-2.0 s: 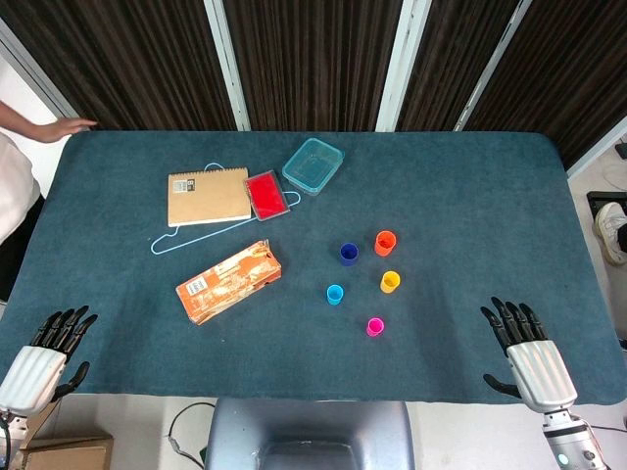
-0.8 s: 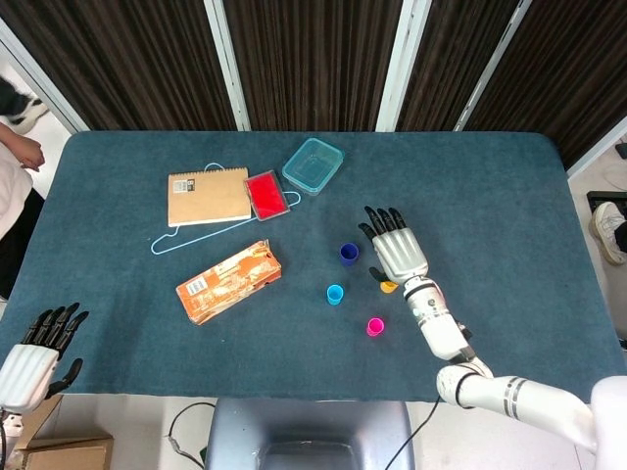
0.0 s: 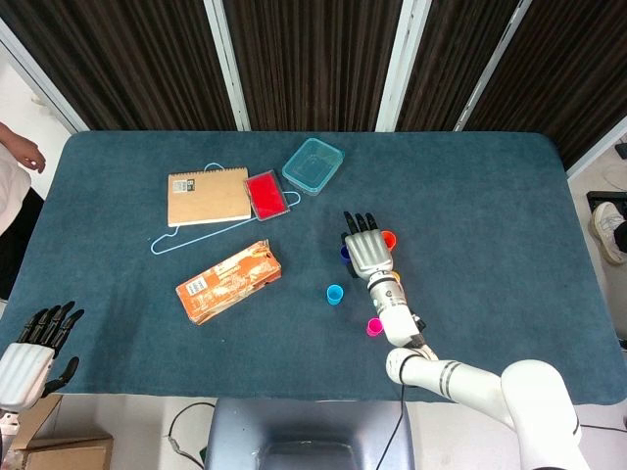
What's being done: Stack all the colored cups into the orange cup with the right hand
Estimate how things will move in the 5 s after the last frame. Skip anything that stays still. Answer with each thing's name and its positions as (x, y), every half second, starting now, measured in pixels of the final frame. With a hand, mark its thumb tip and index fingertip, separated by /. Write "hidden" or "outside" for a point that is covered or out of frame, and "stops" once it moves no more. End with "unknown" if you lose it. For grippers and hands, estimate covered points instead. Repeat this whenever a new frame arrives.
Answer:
dark blue cup: (349, 255) (381, 229) (387, 237) hidden (385, 242) stops
yellow cup: (390, 282) (390, 282) (390, 282) (390, 282) (390, 282) (389, 275) (390, 251) (391, 237) (386, 241) stops
left robot hand: (76, 357)/(83, 310) (79, 360)/(87, 313) (81, 361)/(90, 314) (81, 362)/(89, 315) (84, 364)/(94, 317) (82, 363)/(92, 317) (83, 363)/(92, 317) (83, 364)/(92, 317) (82, 365)/(91, 318) (81, 365)/(89, 318) (77, 364)/(84, 317)
right robot hand: (349, 263)/(344, 236) (381, 240)/(381, 211) (390, 248)/(387, 216) (380, 270)/(367, 223) (401, 293)/(386, 256) (396, 283)/(390, 257) (396, 261)/(394, 234) (396, 247)/(395, 215) (374, 274)/(363, 232) (346, 306)/(329, 264) (338, 303)/(329, 271)

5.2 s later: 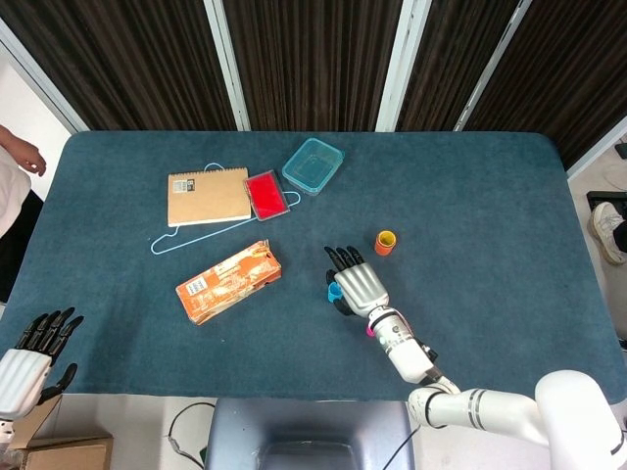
light blue cup: (336, 292) (356, 247) (383, 231) (387, 236) stops
pink cup: (375, 327) (375, 327) (375, 327) (375, 327) (375, 327) (375, 327) (375, 327) (373, 324) (375, 264) (383, 237) (387, 236)
right robot hand: (335, 302)/(329, 274) (355, 256)/(354, 231) (381, 240)/(382, 214) (384, 245)/(382, 207) (365, 299)/(348, 254) (371, 326)/(353, 290) (380, 335)/(366, 309) (377, 333)/(367, 308) (377, 273)/(375, 247) (383, 246)/(383, 220) (388, 244)/(388, 219)

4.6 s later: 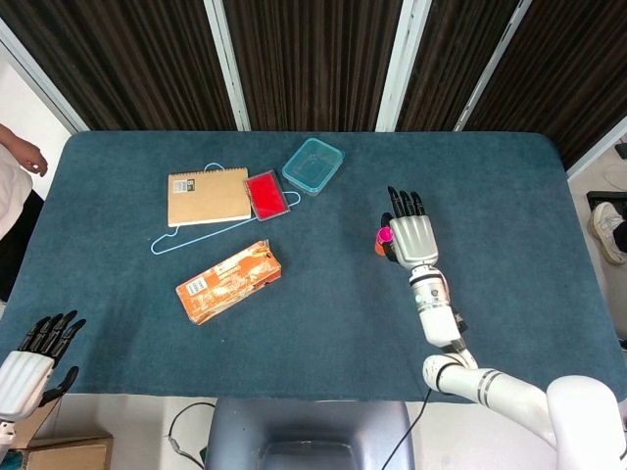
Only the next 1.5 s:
right robot hand: (385, 244)/(385, 218) (389, 245)/(389, 219) (390, 251)/(386, 203) (467, 340)/(469, 283)

